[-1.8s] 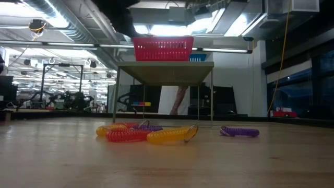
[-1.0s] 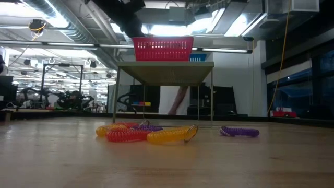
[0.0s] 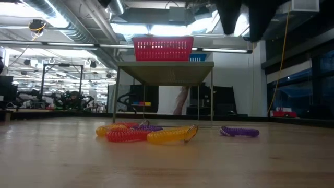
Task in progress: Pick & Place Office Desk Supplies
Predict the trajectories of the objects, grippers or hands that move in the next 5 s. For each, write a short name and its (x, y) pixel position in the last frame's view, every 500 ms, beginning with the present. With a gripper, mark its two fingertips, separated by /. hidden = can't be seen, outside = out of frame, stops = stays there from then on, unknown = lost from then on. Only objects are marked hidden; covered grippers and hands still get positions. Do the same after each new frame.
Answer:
purple coil keychain: (240, 132) (240, 132) (240, 132) (239, 133) (236, 126) (211, 95) hidden hidden hidden hidden hidden
robot's right gripper: (219, 27)/(242, 33) (213, 87)/(229, 85) (215, 113)/(231, 110) (213, 125)/(225, 122) (212, 120)/(219, 120) (163, 10)/(164, 11) outside outside outside outside outside

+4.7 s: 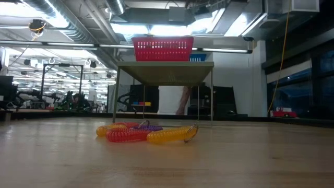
robot's left gripper: outside outside outside (151, 16)/(151, 16) (155, 33)/(155, 33) (157, 28)/(158, 23) outside (112, 12)/(108, 0) (97, 20)/(91, 9) (89, 39)/(83, 31) (85, 58)/(78, 54)
robot's right gripper: outside outside outside outside outside outside outside outside outside/(173, 19) (142, 47)/(168, 63) (142, 82)/(166, 91)

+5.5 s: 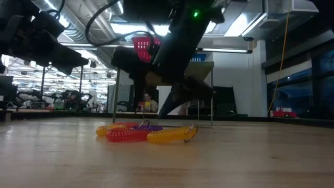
red coil keychain: (125, 126) (123, 126) (121, 126) (118, 91) (114, 33) (153, 19) (164, 27) hidden hidden hidden hidden
yellow coil keychain: (112, 131) (111, 131) (111, 131) (80, 138) (29, 150) (19, 152) stops
robot's right gripper: (135, 99)/(158, 106) (131, 116)/(150, 121) (132, 124)/(143, 127) (130, 123)/(131, 123) (122, 38)/(122, 38) outside (162, 13)/(162, 13) (164, 35)/(172, 35) outside/(159, 1) outside (24, 44)/(84, 78)

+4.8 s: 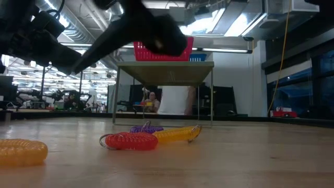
yellow coil keychain: (19, 152) (19, 152) (15, 152) (29, 128) (43, 104) hidden (158, 19) (162, 29) (164, 37) (162, 35) (166, 23)
robot's right gripper: (44, 24)/(91, 55) (33, 91)/(90, 111) (12, 148)/(74, 156) (55, 151)/(63, 152) (71, 87)/(71, 87) outside (157, 5)/(157, 5) (164, 24)/(164, 24) (164, 28)/(168, 28) (160, 27)/(172, 28) (167, 9)/(179, 15)

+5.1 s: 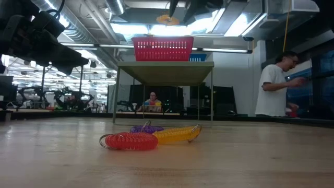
purple coil keychain: (147, 129) (147, 129) (147, 129) (147, 129) (147, 129) (147, 129) (147, 129) (147, 129) (142, 93) (150, 25) (164, 5)
robot's right gripper: (167, 12)/(179, 17) (165, 16)/(176, 22) (167, 17)/(170, 19) (165, 16)/(166, 16) outside/(166, 4) (132, 36)/(154, 48) (148, 99)/(169, 99) (154, 122)/(171, 120) (151, 113)/(152, 113) outside (158, 20)/(158, 20)

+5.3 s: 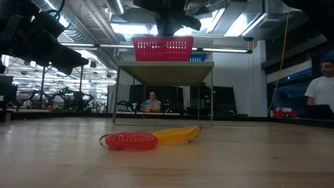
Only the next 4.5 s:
yellow coil keychain: (176, 135) (176, 135) (176, 135) (176, 135) (176, 135) (176, 135) (186, 136) (160, 119) hidden (161, 34)
robot's right gripper: (156, 39)/(157, 39) (151, 37)/(162, 40) outside (152, 22)/(171, 32) (162, 81)/(186, 83) (175, 108)/(194, 103) (176, 123)/(191, 117) (171, 108)/(172, 108) outside (163, 19)/(163, 19)

